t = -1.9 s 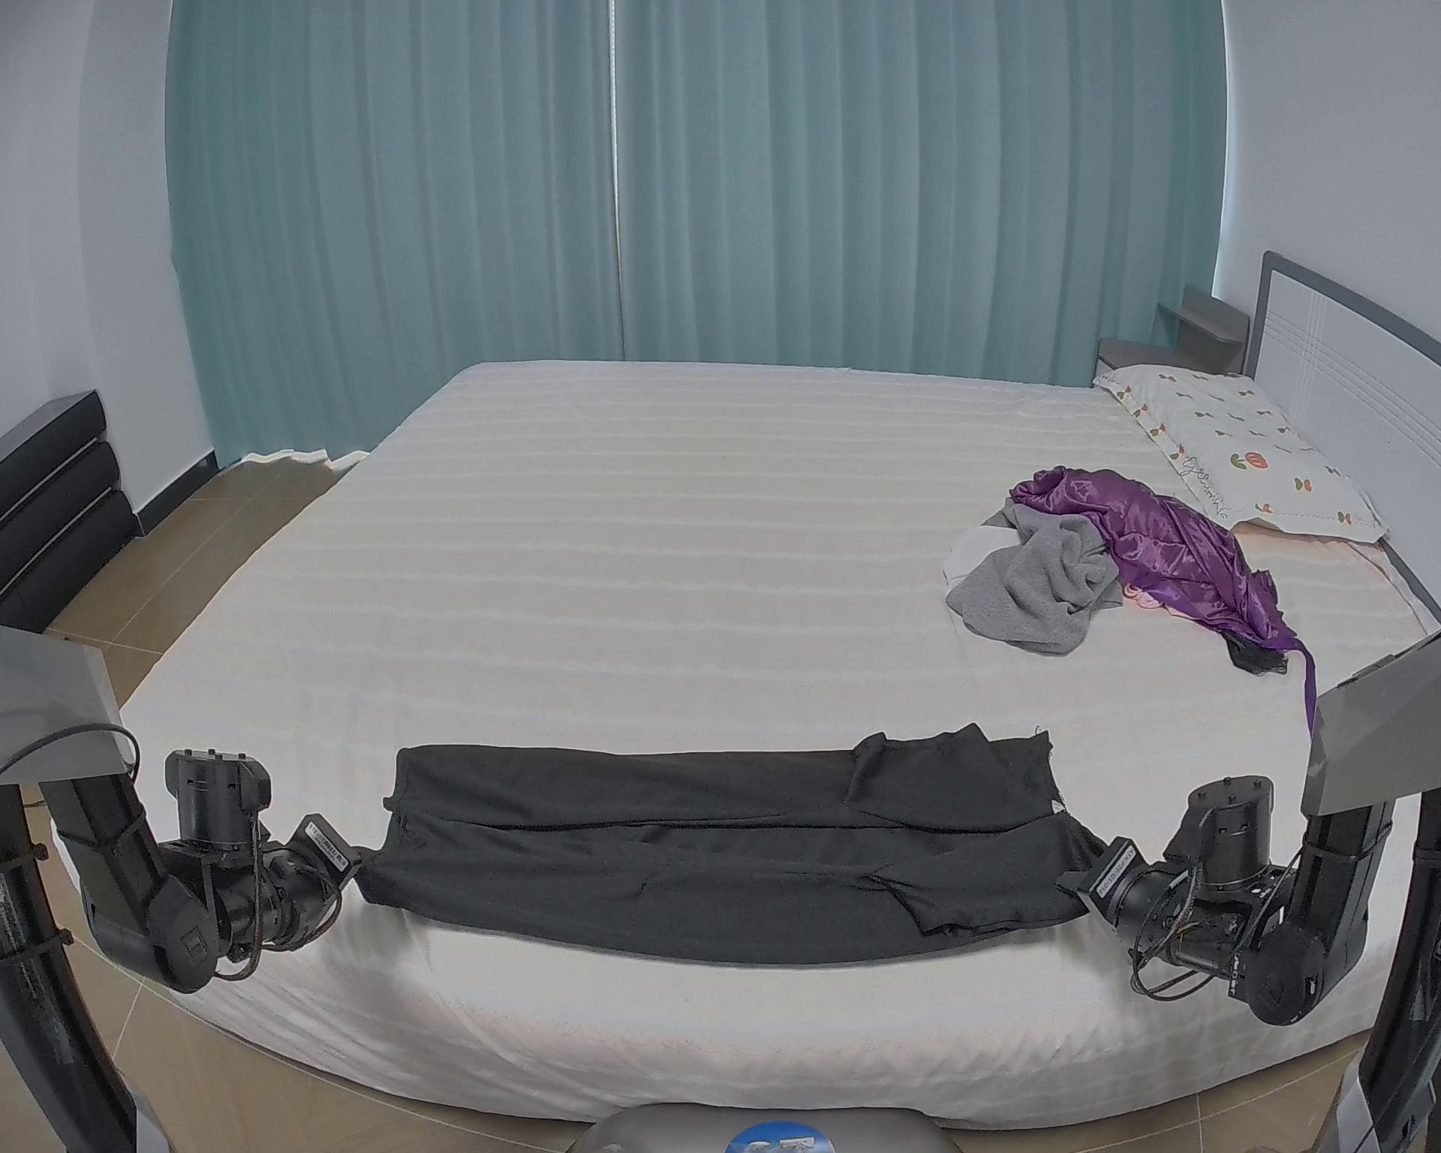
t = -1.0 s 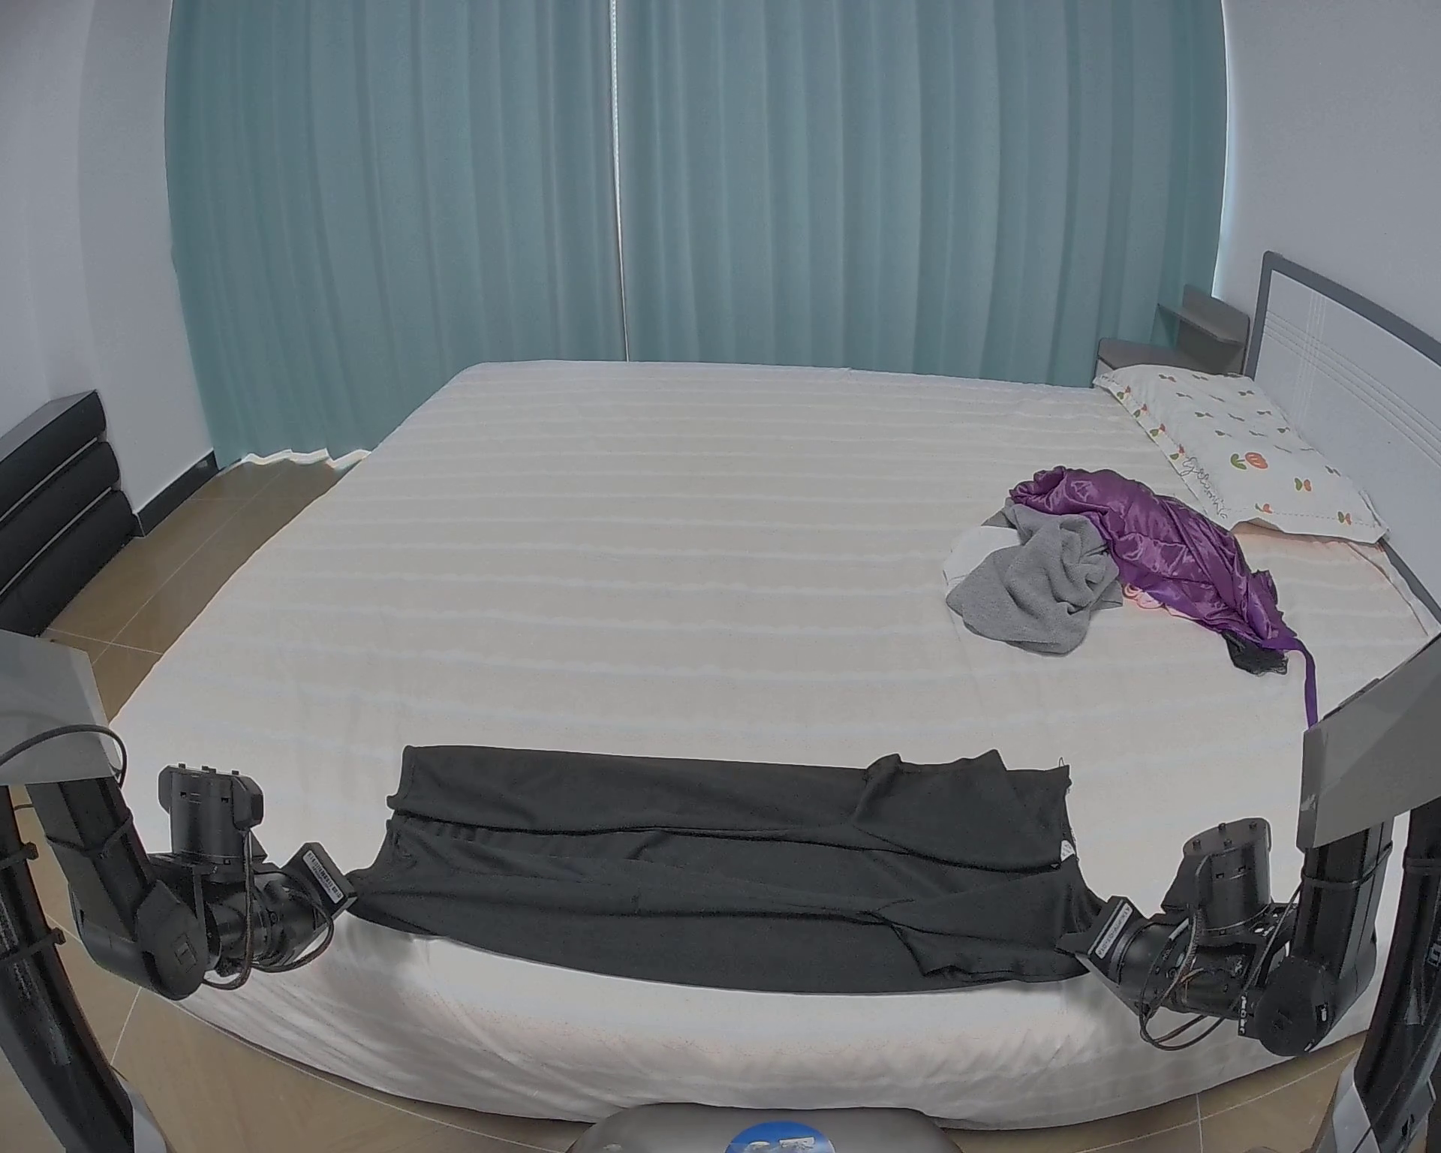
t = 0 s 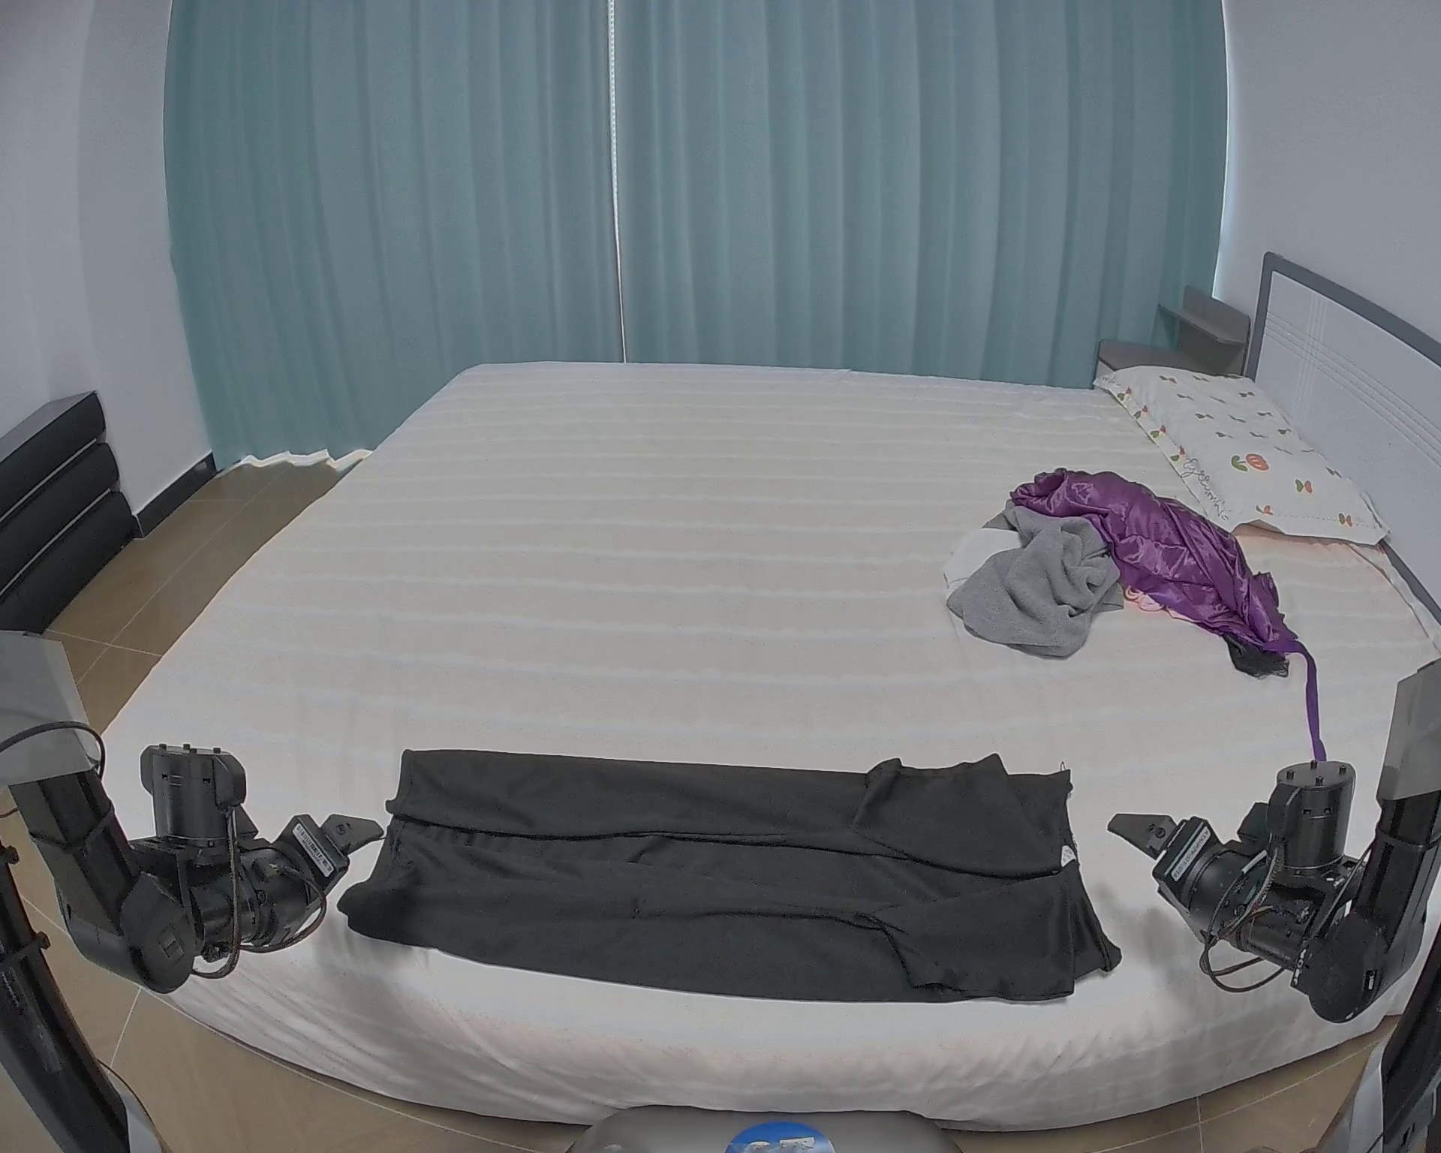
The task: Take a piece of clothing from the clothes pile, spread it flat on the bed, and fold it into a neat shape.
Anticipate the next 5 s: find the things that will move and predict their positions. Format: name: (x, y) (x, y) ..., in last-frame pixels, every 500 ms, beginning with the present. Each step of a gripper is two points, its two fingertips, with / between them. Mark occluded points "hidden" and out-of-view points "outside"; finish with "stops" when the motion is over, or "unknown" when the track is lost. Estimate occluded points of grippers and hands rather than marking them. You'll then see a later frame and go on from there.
black garment: (743, 878) (743, 906) stops
robot's left gripper: (319, 896)/(377, 829) (342, 845)/(406, 791) (377, 864)/(453, 836) (380, 863)/(448, 842) (394, 853)/(398, 851) (381, 852)/(385, 851) (381, 854)/(386, 852) (381, 854)/(385, 852) (378, 854)/(383, 852) (379, 851)/(384, 849) (346, 863)/(420, 823)
robot's right gripper: (1115, 825)/(1163, 888) (1098, 840)/(1143, 902) (1091, 850)/(1137, 912) (1088, 853)/(1134, 913) (1065, 849)/(1113, 906) (1021, 861)/(1072, 908) (1015, 891)/(1073, 924) (1052, 921)/(1057, 924) (1060, 890)/(1063, 892) (1059, 888)/(1062, 890) (1038, 852)/(1091, 892)

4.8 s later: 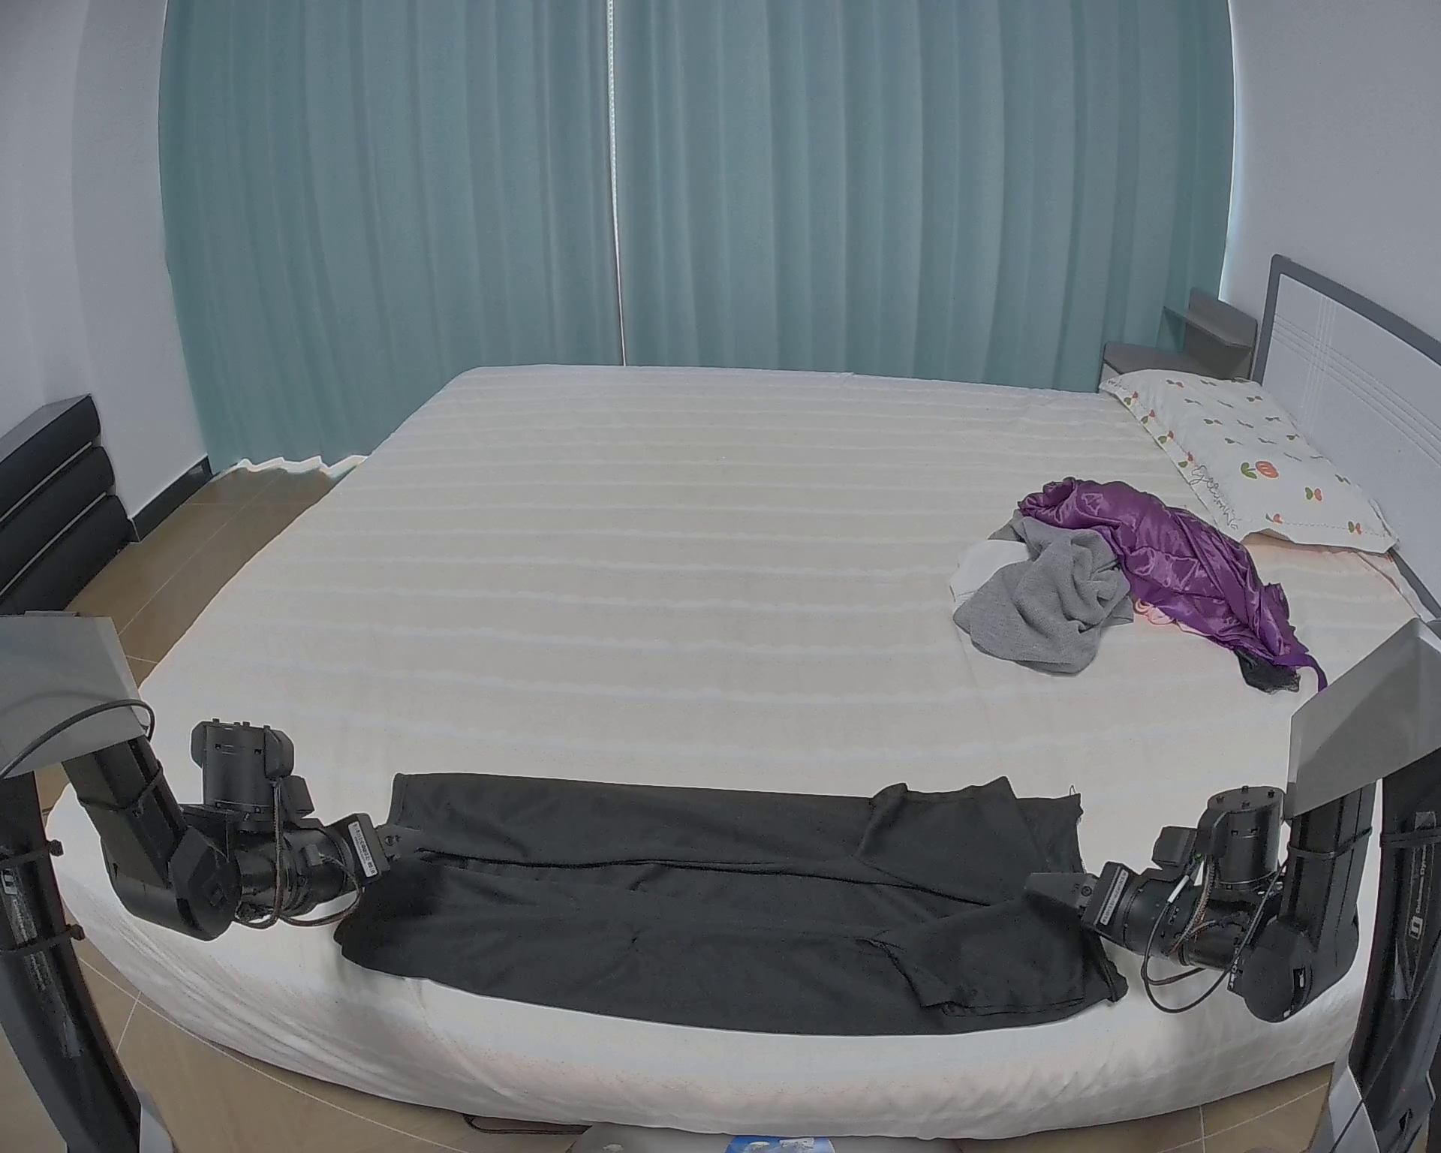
robot's left gripper: (352, 867)/(418, 839) (343, 831)/(410, 778) (361, 851)/(430, 803) (385, 804)/(389, 800) (380, 788)/(383, 784) (379, 788)/(383, 784) (376, 780)/(379, 776) (370, 765)/(373, 761) (369, 736)/(373, 732) (369, 753)/(372, 749) (369, 816)/(373, 813)
robot's right gripper: (1034, 882)/(1075, 905) (1054, 806)/(1100, 855) (1054, 805)/(1096, 861) (1031, 814)/(1080, 871) (1021, 823)/(1073, 880) (1036, 862)/(1053, 880) (1061, 836)/(1064, 839) (1068, 815)/(1071, 819) (1076, 773)/(1078, 777) (1079, 797)/(1081, 801) (1073, 859)/(1076, 862)

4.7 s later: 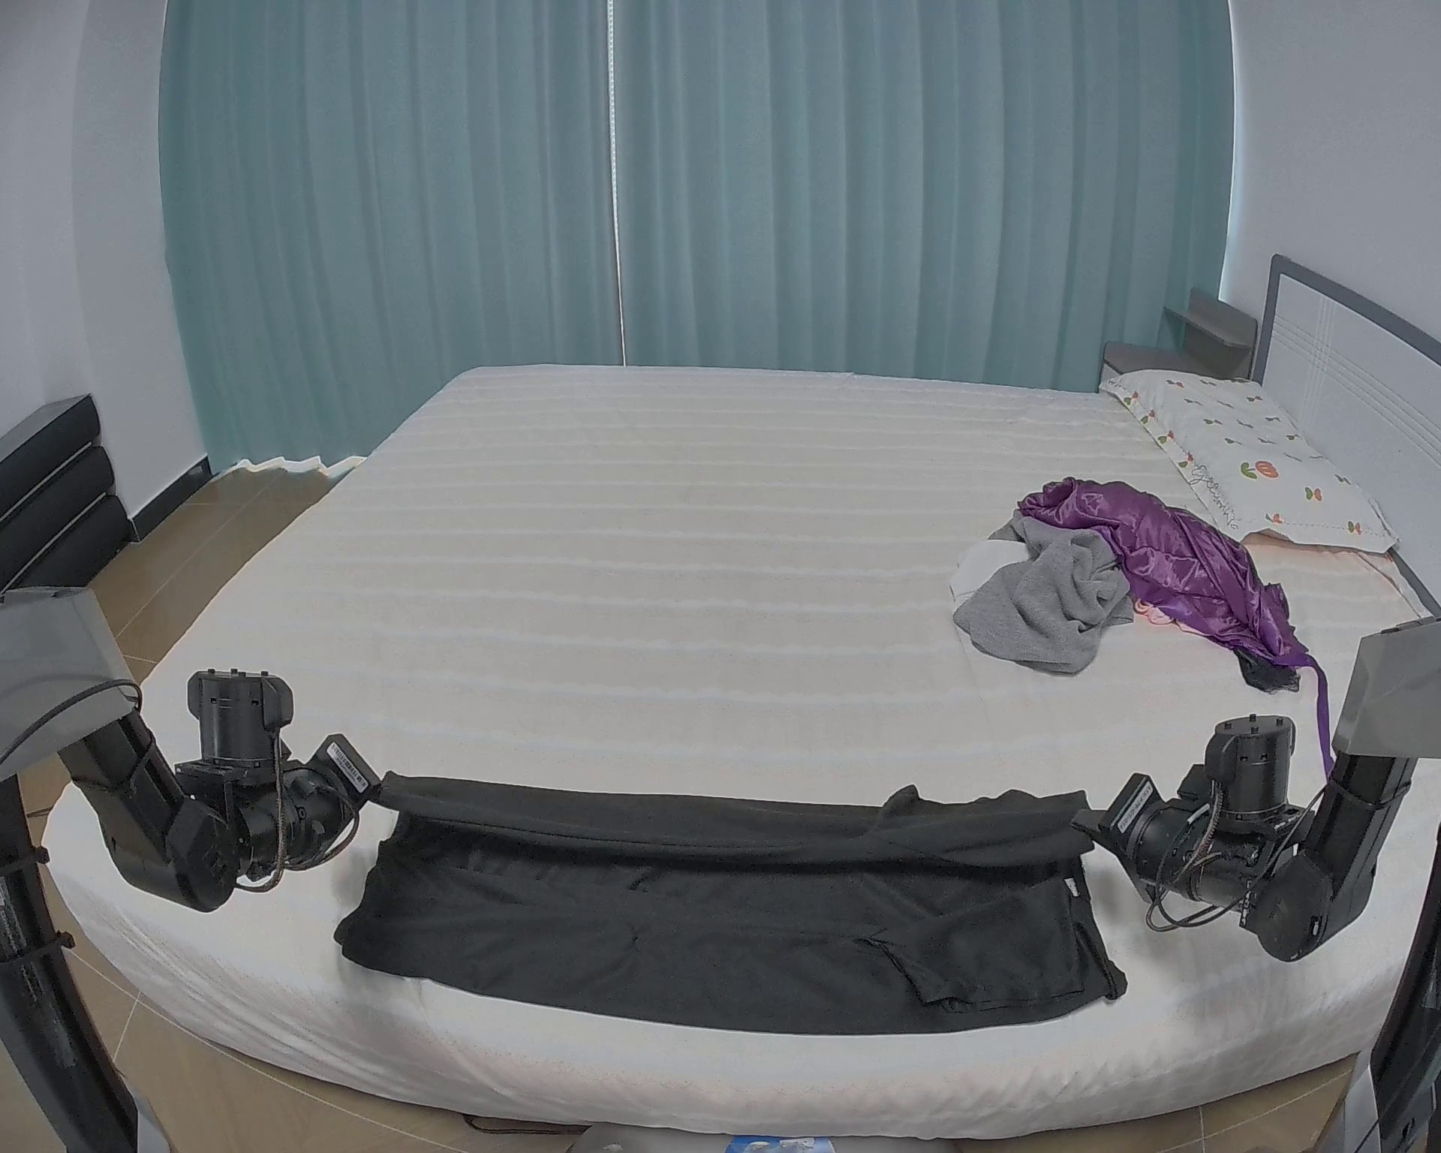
robot's left gripper: (367, 785)/(370, 781) (372, 835)/(376, 832) (347, 871)/(397, 818) (363, 801)/(423, 738) (400, 794)/(415, 782) (388, 808)/(422, 775) (369, 810)/(425, 748) (369, 832)/(435, 786) (366, 843)/(437, 808) (371, 863)/(449, 837) (389, 866)/(454, 846)
robot's right gripper: (1080, 820)/(1082, 823) (1069, 871)/(1072, 874) (1050, 858)/(1084, 896) (1067, 800)/(1107, 870) (1063, 809)/(1102, 879) (1063, 815)/(1101, 885) stops

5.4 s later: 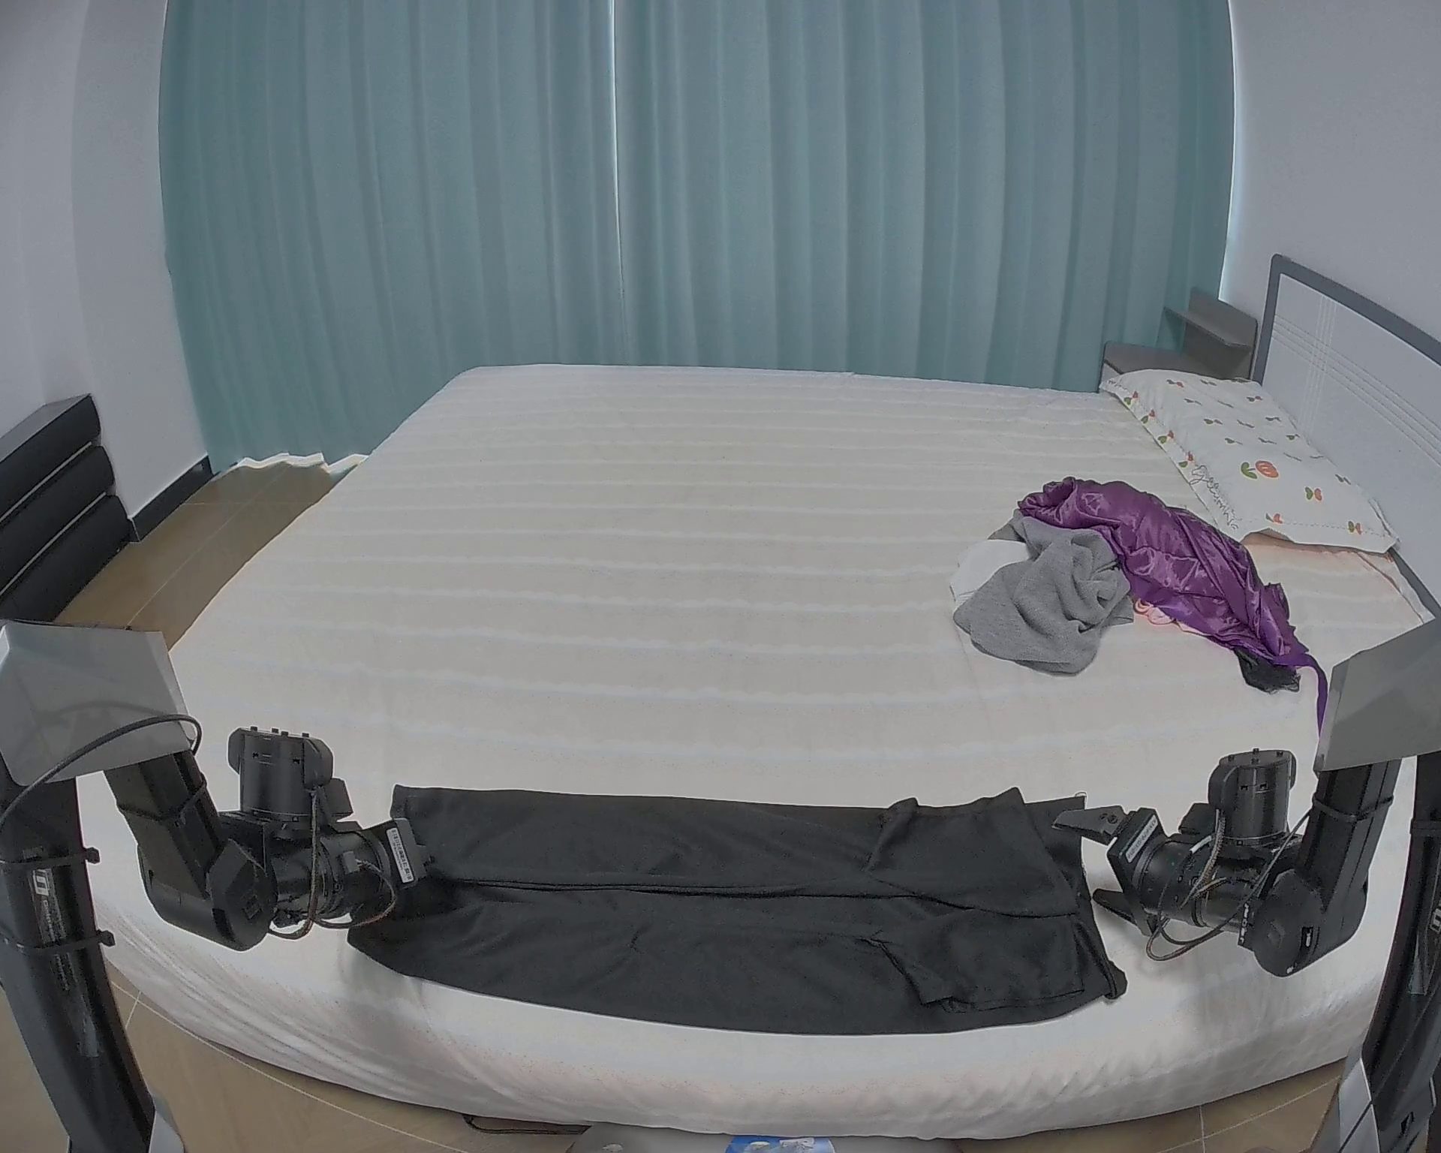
black garment: (745, 912) (745, 910) (745, 883) (741, 878) (679, 881) (617, 885) (562, 889) (538, 899) (540, 899) (540, 899) (545, 867)
robot's left gripper: (417, 853)/(424, 851) (416, 848)/(423, 846) (418, 841)/(424, 838) (427, 819)/(433, 816) (441, 768)/(447, 764) (520, 748)/(528, 745) (614, 781)/(623, 778) (605, 838)/(698, 812) (540, 849)/(635, 796) (479, 876)/(548, 802) (455, 859)/(510, 776)
robot's right gripper: (1061, 823)/(1098, 893) (1064, 820)/(1099, 891) (1100, 778)/(1124, 858) (1146, 743)/(1160, 826) (1143, 752)/(1157, 834) (1142, 754)/(1156, 837) stops

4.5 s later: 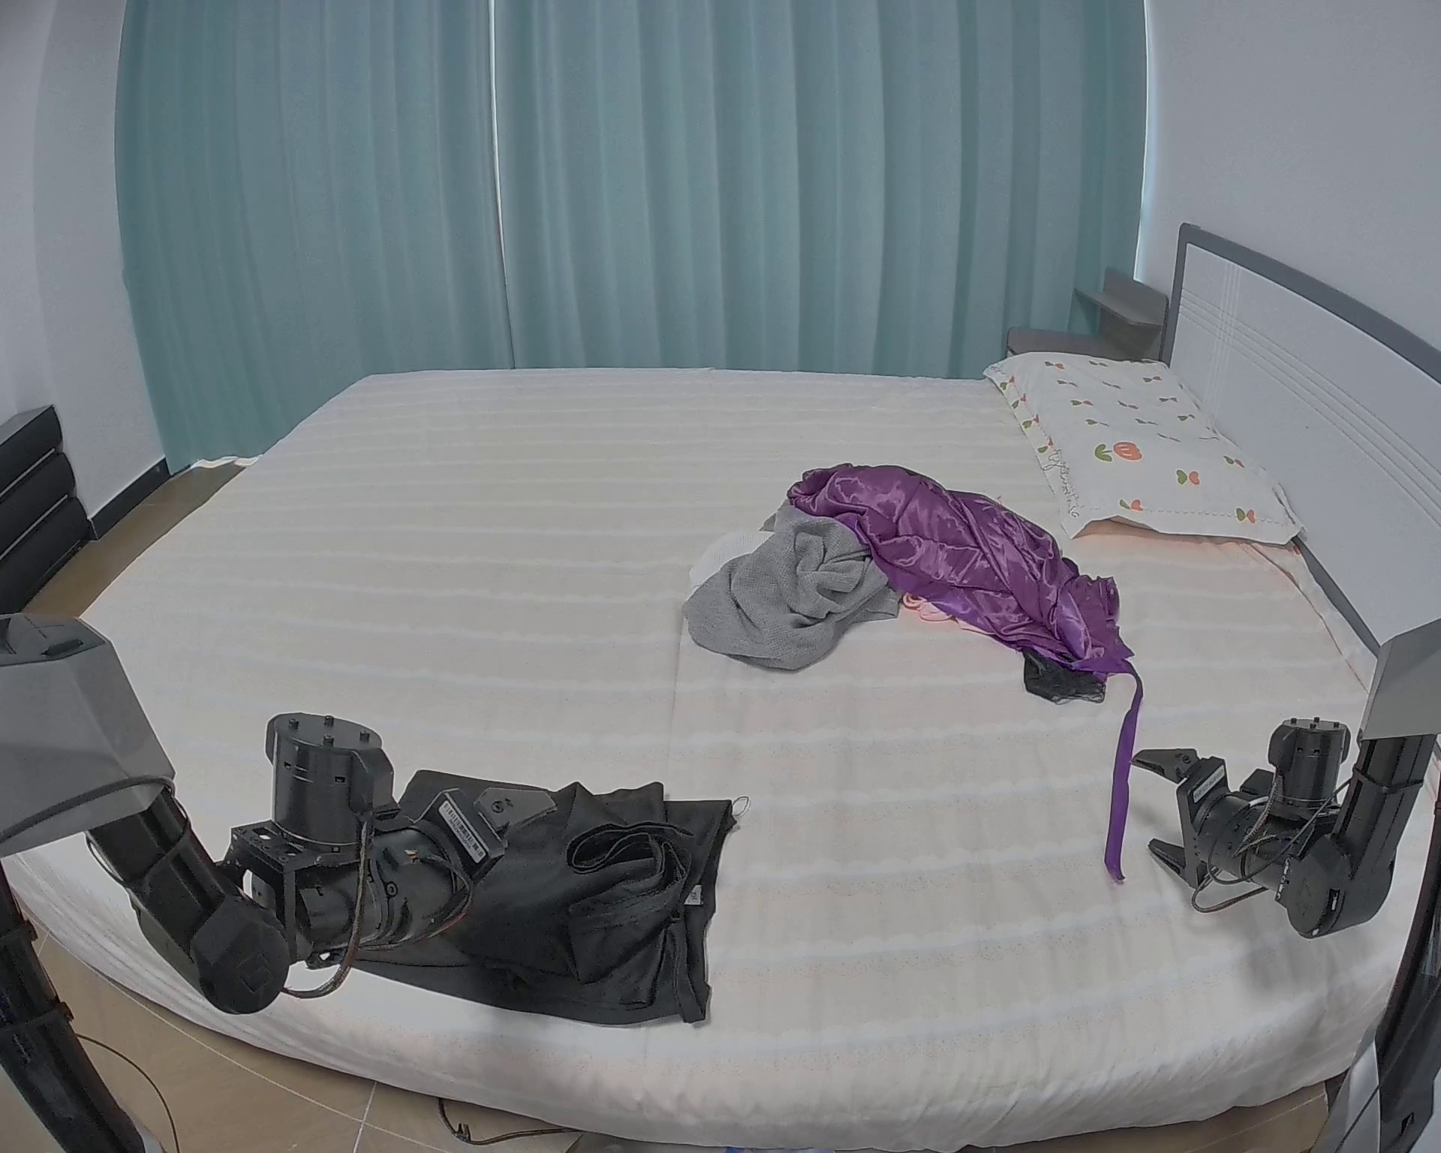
black garment: (540, 899) (545, 867) (587, 867) (678, 869) (788, 869) (849, 874) stops
robot's left gripper: (479, 876)/(548, 802) (455, 859)/(510, 776) (443, 854)/(490, 767) (443, 857)/(490, 771) (447, 861)/(494, 775) (453, 870)/(502, 786) (456, 878)/(506, 796) stops
robot's right gripper: (1137, 762)/(1152, 843) (1136, 762)/(1152, 844) (1127, 763)/(1144, 845) (1110, 758)/(1132, 840) (1054, 787)/(1101, 854) (968, 855)/(1052, 886) (915, 888)/(1013, 900) (988, 900)/(1083, 912) (1051, 914)/(1136, 930) (980, 864)/(1059, 894) (1018, 898)/(1023, 899)

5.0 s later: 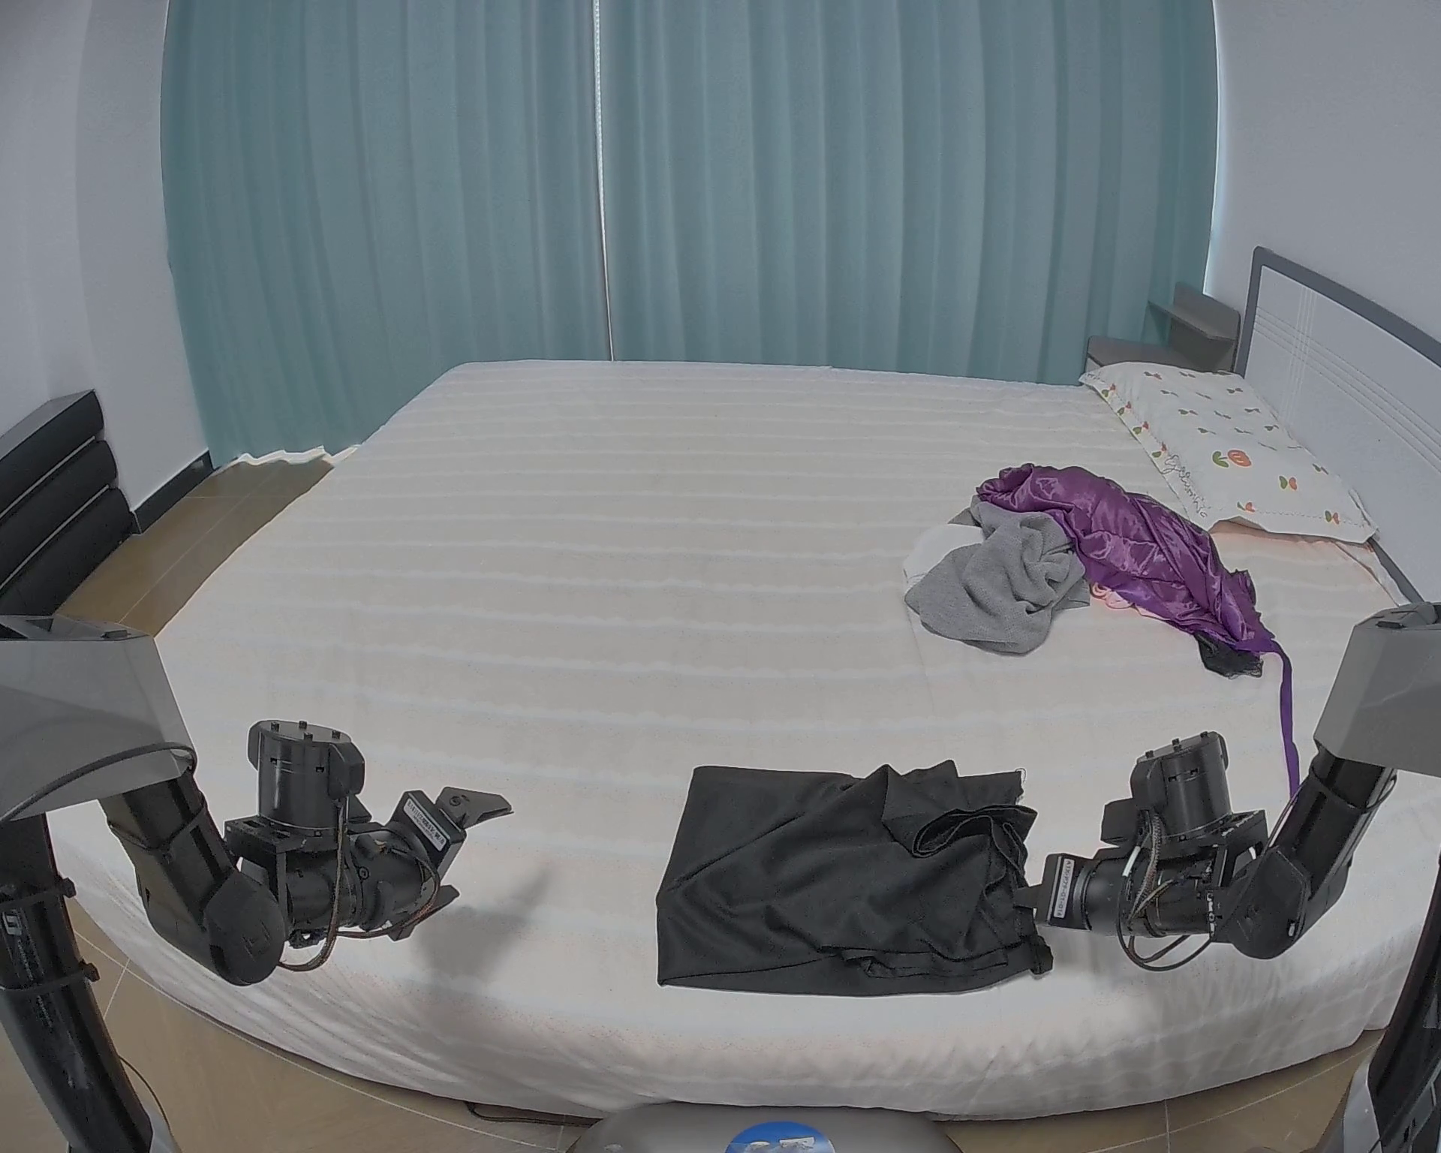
robot's left gripper: (455, 886)/(505, 804) (455, 888)/(505, 806) (455, 887)/(505, 805) (455, 888)/(506, 806) (456, 890)/(507, 808) (456, 890)/(507, 808) (460, 879)/(511, 798) (502, 837)/(556, 757) (615, 770)/(682, 702) (681, 783)/(757, 725) (685, 758)/(689, 754)
robot's right gripper: (1018, 898)/(1023, 899) (1055, 906)/(1059, 907) (1002, 837)/(1078, 868) (884, 847)/(965, 895) (893, 784)/(968, 838) (985, 714)/(1042, 773) (975, 751)/(1031, 797) (1010, 775)/(1014, 778) (1012, 756)/(1026, 772) (1002, 737)/(1043, 796) (987, 740)/(1031, 798)

